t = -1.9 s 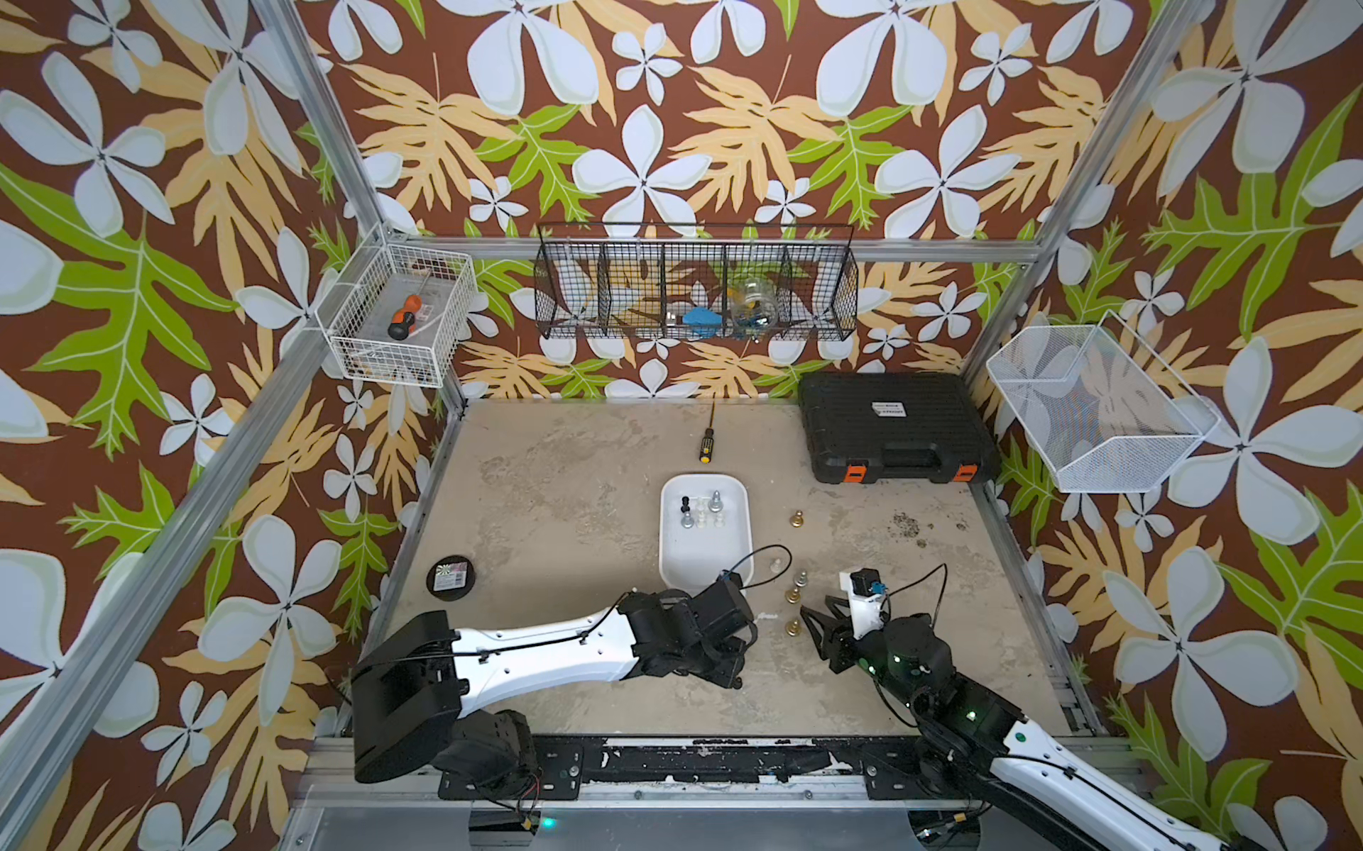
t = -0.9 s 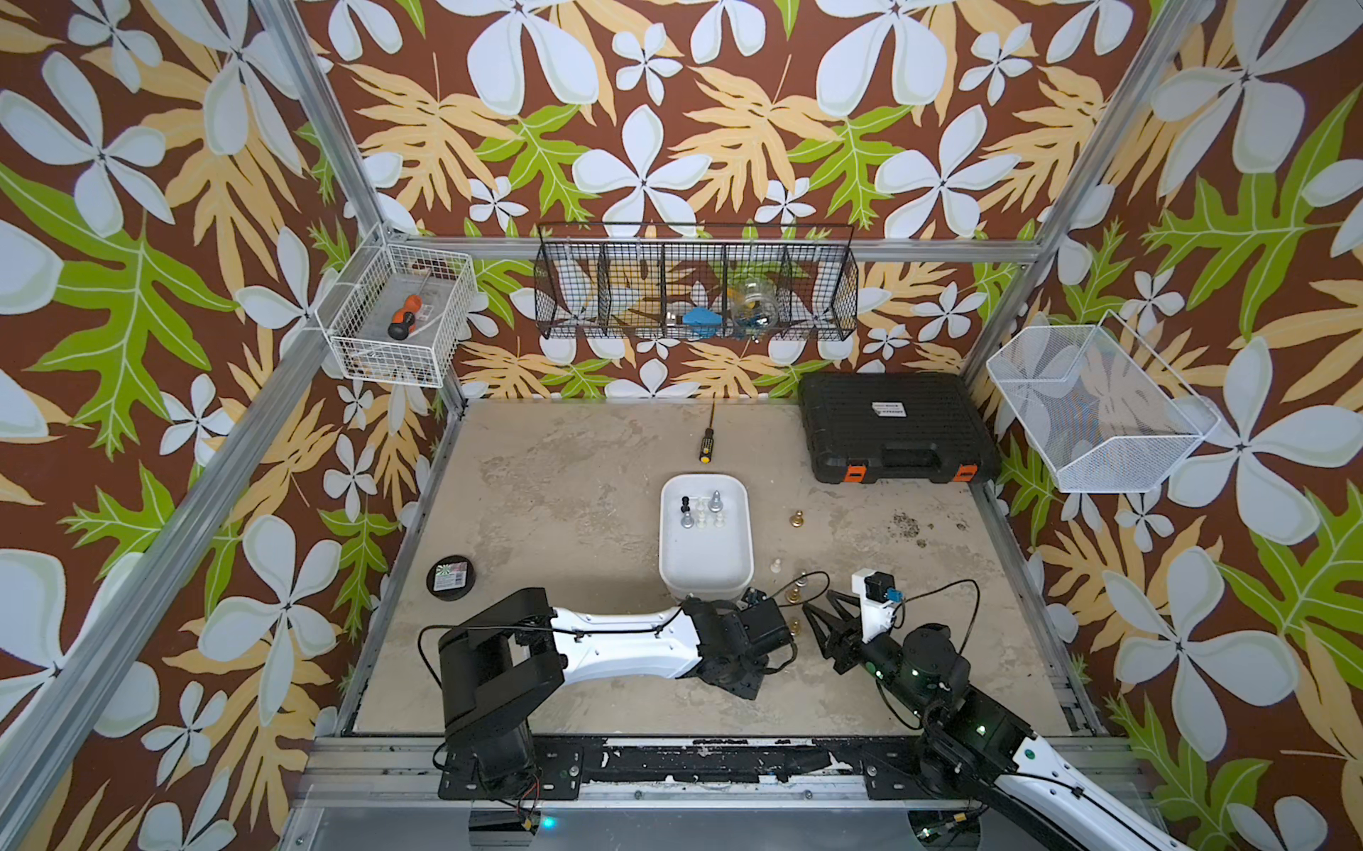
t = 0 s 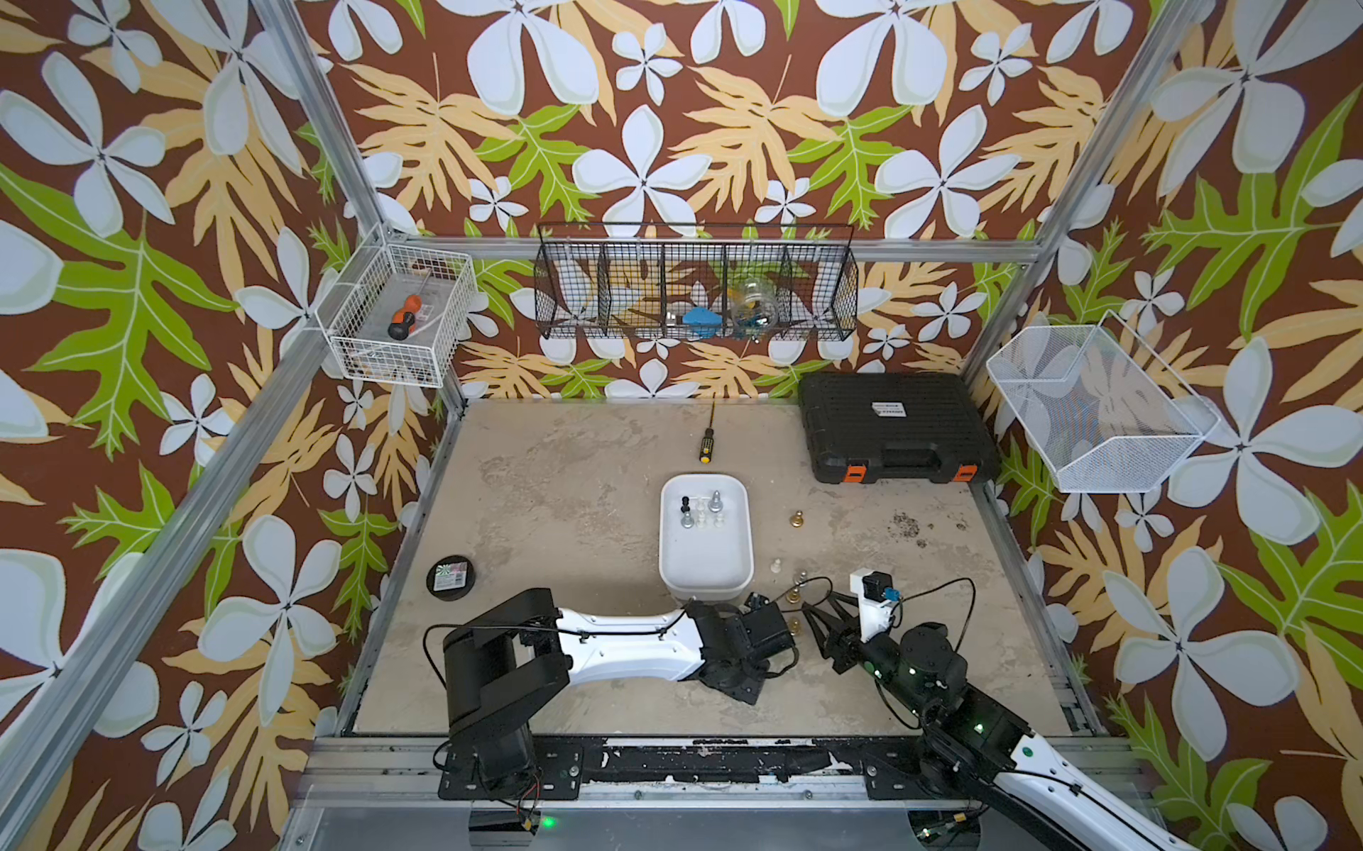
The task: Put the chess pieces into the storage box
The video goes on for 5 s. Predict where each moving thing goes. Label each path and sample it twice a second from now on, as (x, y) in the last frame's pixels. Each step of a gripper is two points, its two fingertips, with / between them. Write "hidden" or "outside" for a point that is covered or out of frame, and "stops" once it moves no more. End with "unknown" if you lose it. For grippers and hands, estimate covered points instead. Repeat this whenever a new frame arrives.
robot's left gripper: (737, 678)/(744, 682) (737, 676)/(742, 679) (731, 578)/(736, 579) (686, 526)/(690, 527) (687, 535)/(691, 537) (687, 535)/(691, 536) (685, 531)/(691, 533) (682, 531)/(695, 535) (677, 516)/(700, 522) (680, 547)/(700, 558) (684, 548)/(704, 561)
robot's right gripper: (802, 607)/(825, 595) (802, 607)/(825, 595) (803, 605)/(826, 594) (804, 604)/(826, 593) (804, 605)/(826, 593) (803, 605)/(826, 594) (803, 605)/(825, 594) (802, 606)/(825, 595) (787, 558)/(812, 554) (796, 566)/(820, 564) (796, 570)/(814, 568)

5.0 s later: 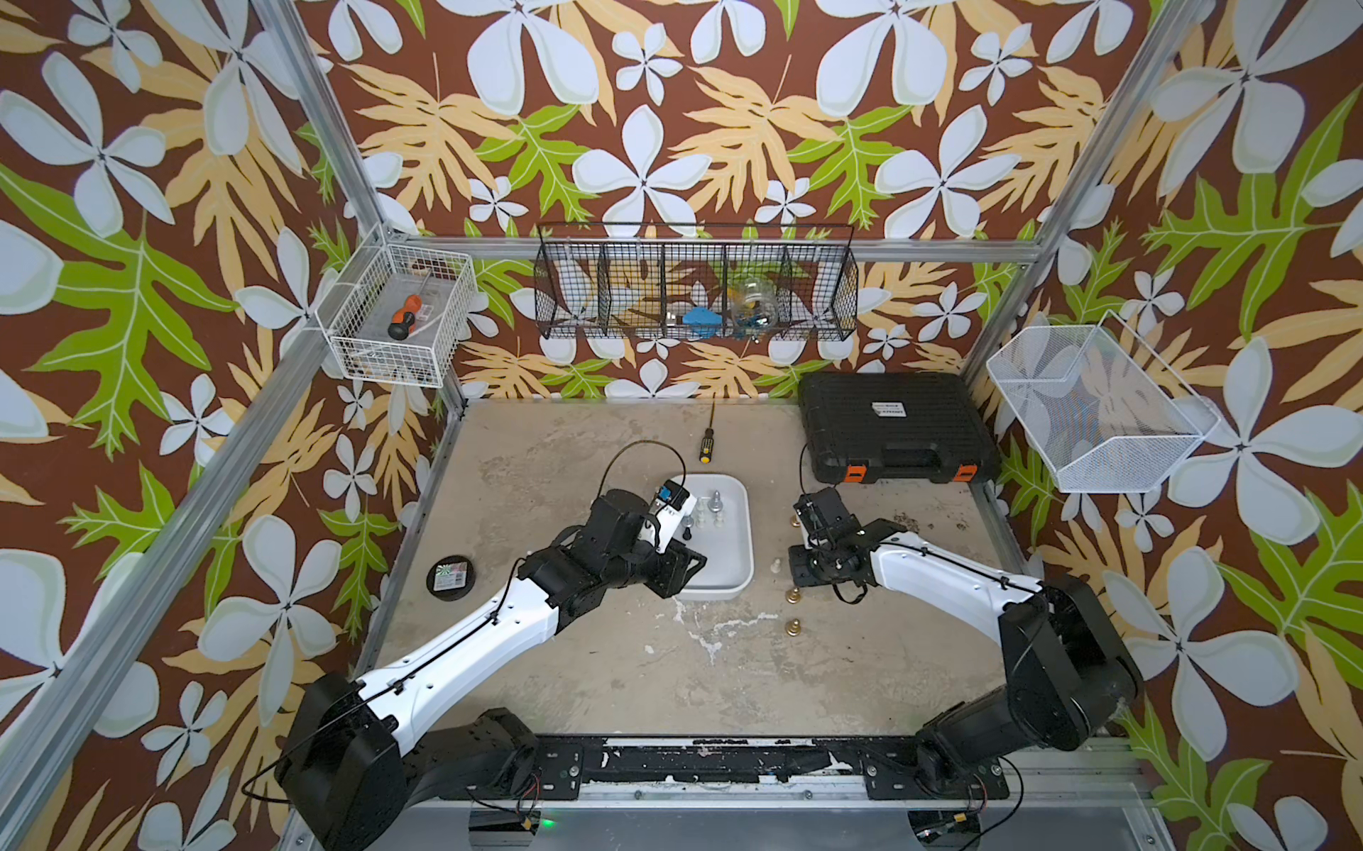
robot's right gripper: (796, 570)/(814, 568) (796, 575)/(810, 573) (798, 571)/(804, 570) (766, 516)/(772, 515) (701, 526)/(707, 523) (705, 535)/(711, 532) (704, 532)/(710, 529) (703, 526)/(709, 524) (701, 527)/(707, 524) (700, 533)/(711, 529) (696, 522)/(712, 516)

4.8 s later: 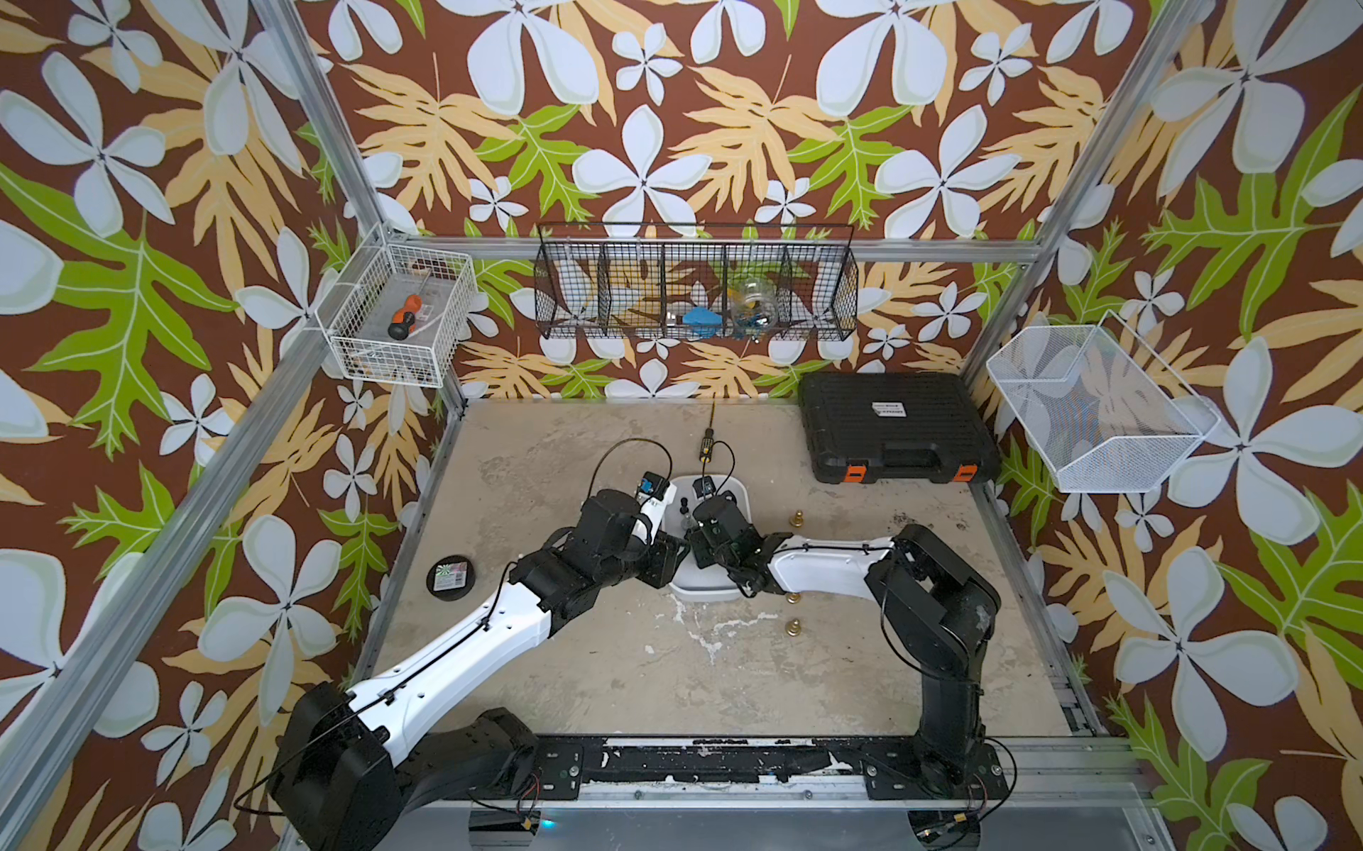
robot's right gripper: (697, 530)/(711, 524) (704, 497)/(724, 491) (776, 517)/(794, 516) (770, 543)/(786, 540) (769, 554)/(786, 550) (770, 561)/(783, 557) (772, 561)/(779, 560) (772, 520)/(777, 519) (726, 521)/(730, 519) (721, 537)/(725, 535) (722, 536)/(726, 534)

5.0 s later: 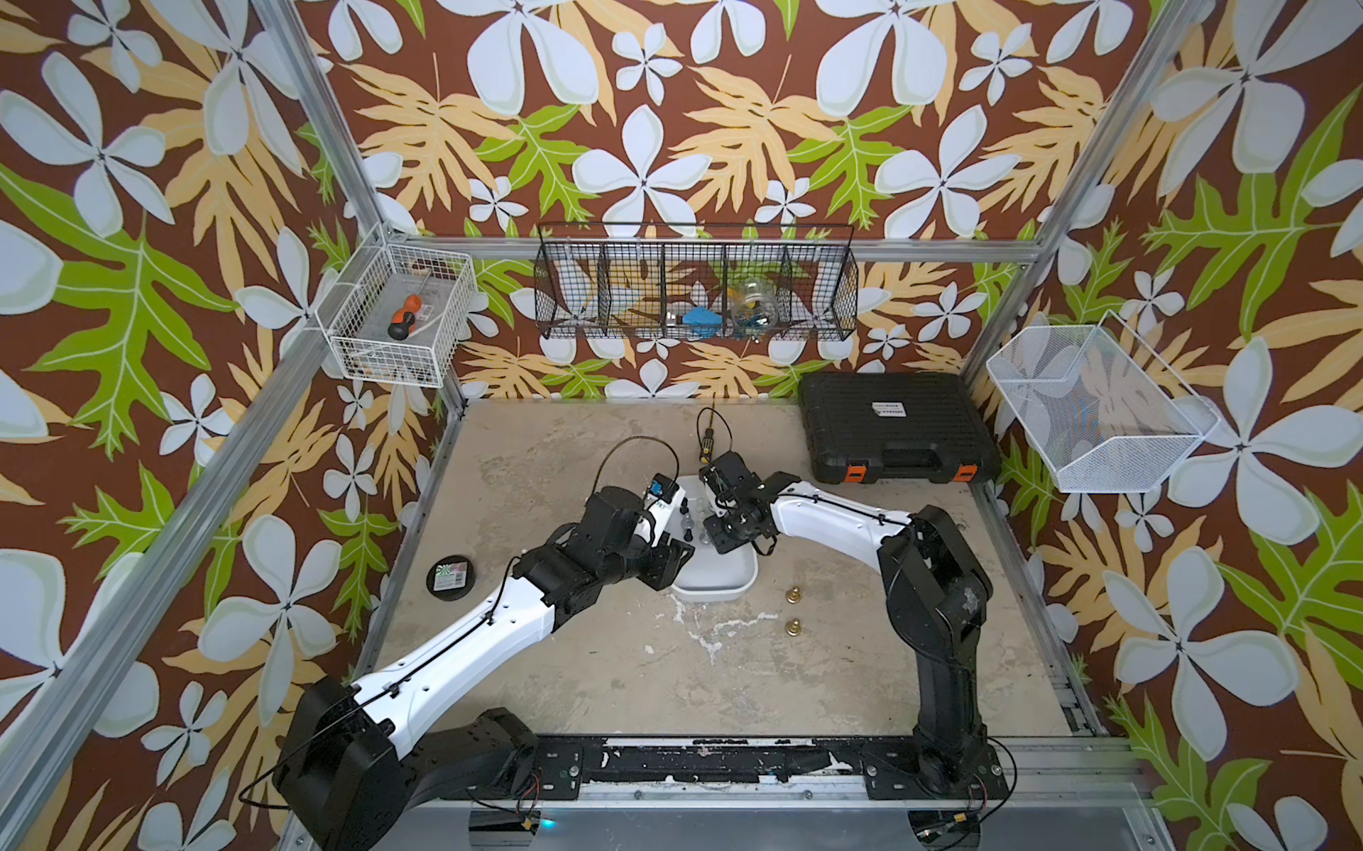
robot's left gripper: (669, 538)/(692, 551) (669, 538)/(692, 551) (669, 538)/(692, 551) (679, 526)/(702, 539) (687, 503)/(714, 516) (667, 492)/(697, 503) (622, 488)/(646, 490) (645, 487)/(669, 491) (669, 505)/(694, 511) stops
robot's right gripper: (722, 536)/(726, 534) (722, 535)/(726, 533) (717, 528)/(731, 521) (766, 482)/(786, 479) (787, 493)/(809, 492) (780, 501)/(802, 501) (775, 491)/(794, 491) (782, 488)/(804, 490) (791, 505)/(810, 505) (790, 509)/(805, 509) (793, 510)/(800, 510)

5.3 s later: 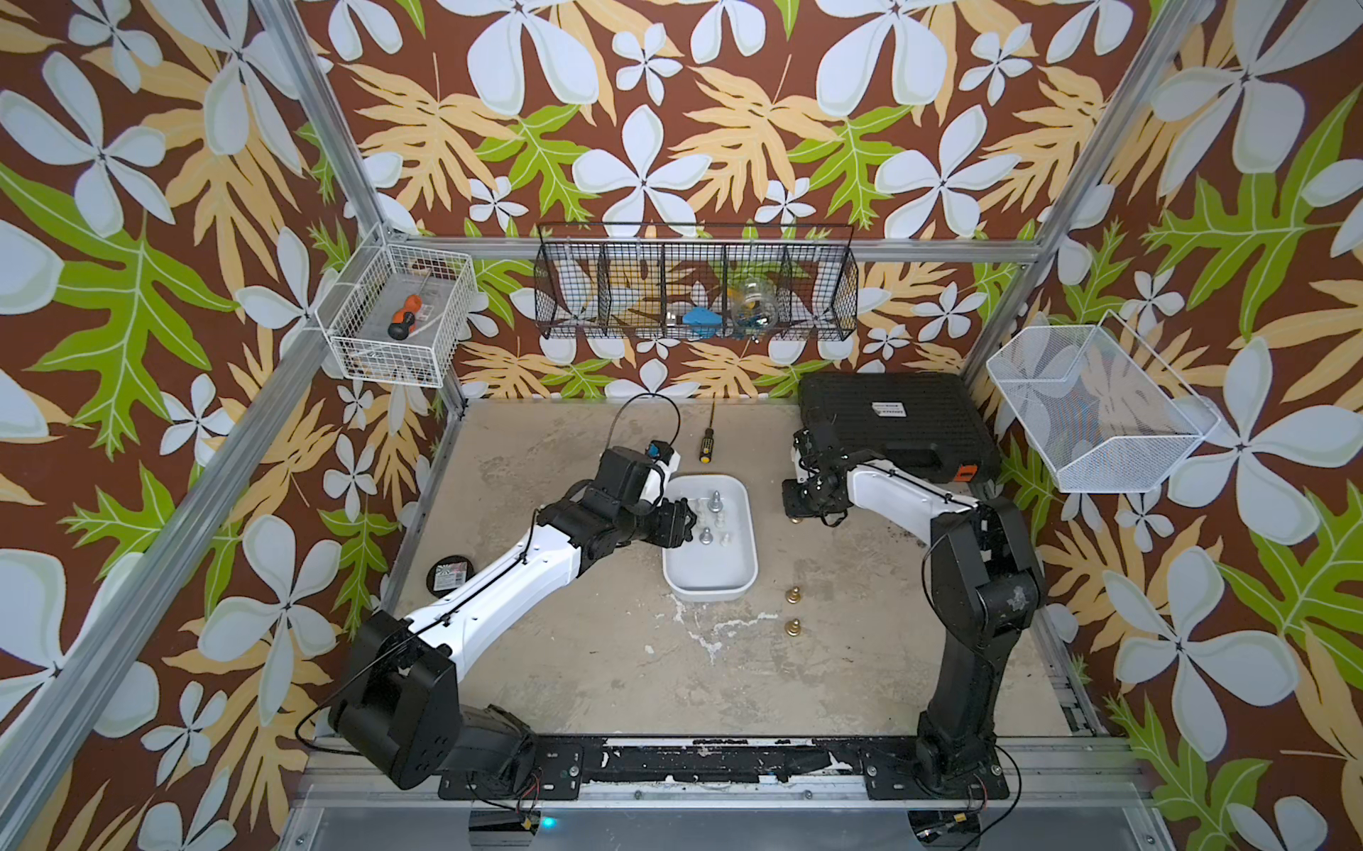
robot's left gripper: (669, 513)/(695, 520) (613, 522)/(640, 518) (612, 531)/(639, 527) (612, 532)/(640, 529) (612, 531)/(639, 529) (702, 510)/(728, 518) (779, 574)/(799, 588) (793, 586)/(811, 598) (795, 586)/(808, 596) (799, 590)/(804, 594) (801, 573)/(806, 576)
robot's right gripper: (792, 507)/(799, 507) (712, 516)/(719, 513) (688, 550)/(694, 547) (684, 554)/(689, 550) (683, 552)/(696, 543) (760, 508)/(780, 504) (833, 569)/(859, 570) (833, 597)/(859, 599) (810, 620)/(834, 617) stops

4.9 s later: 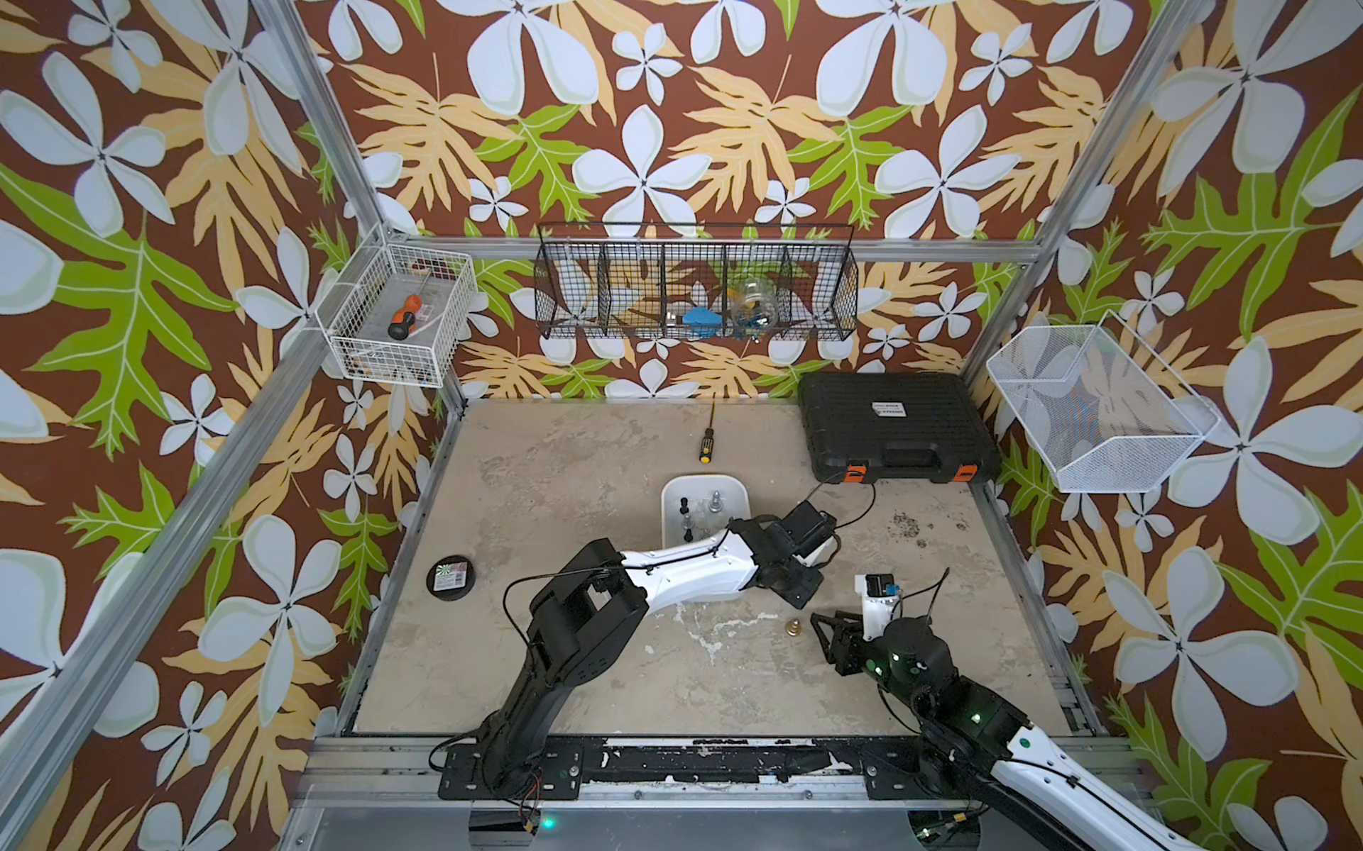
robot's left gripper: (799, 582)/(804, 586) (752, 526)/(757, 528) (707, 543)/(711, 545) (712, 543)/(716, 545) (708, 546)/(713, 549) (705, 548)/(715, 552) (704, 534)/(720, 541) (758, 547)/(776, 563) (782, 603)/(797, 623) (785, 618)/(799, 637) (793, 615)/(804, 630)
robot's right gripper: (811, 619)/(834, 616) (798, 622)/(820, 613) (794, 622)/(814, 611) (793, 623)/(814, 611) (793, 624)/(814, 612) (792, 624)/(813, 611) (792, 623)/(813, 611) (819, 604)/(846, 602) stops

